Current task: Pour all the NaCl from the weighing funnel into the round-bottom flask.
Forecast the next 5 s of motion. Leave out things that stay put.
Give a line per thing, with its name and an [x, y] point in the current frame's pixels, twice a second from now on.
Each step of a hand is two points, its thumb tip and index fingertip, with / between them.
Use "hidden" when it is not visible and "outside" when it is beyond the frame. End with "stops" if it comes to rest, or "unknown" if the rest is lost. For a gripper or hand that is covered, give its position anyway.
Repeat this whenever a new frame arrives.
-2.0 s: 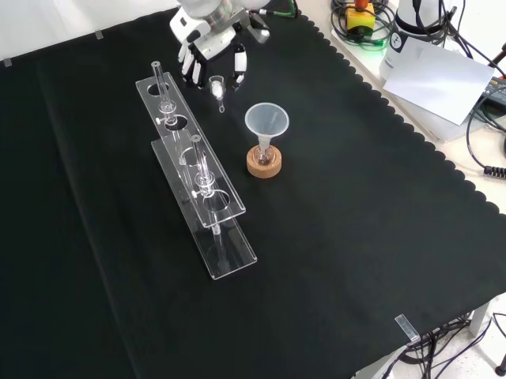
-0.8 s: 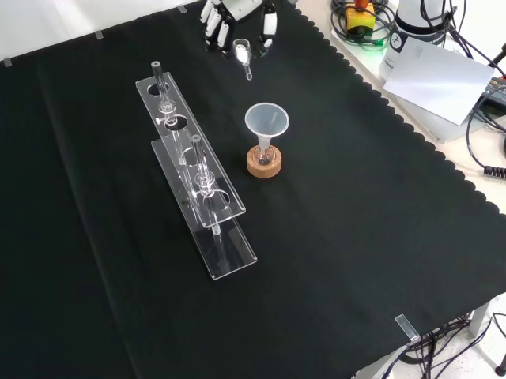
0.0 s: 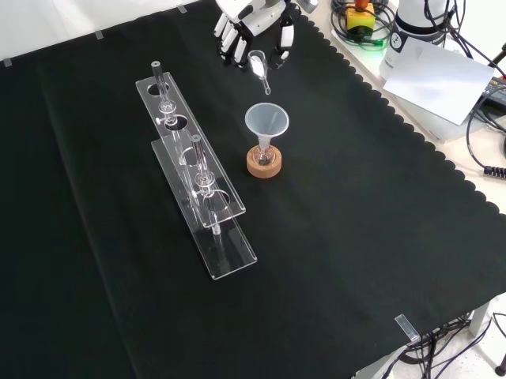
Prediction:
glass weighing funnel: [259, 69] [257, 73] [255, 77] [255, 77] stops
five-fingered robot hand: [277, 67]/[242, 67] [274, 72]/[240, 73] [274, 74]/[238, 77] stops

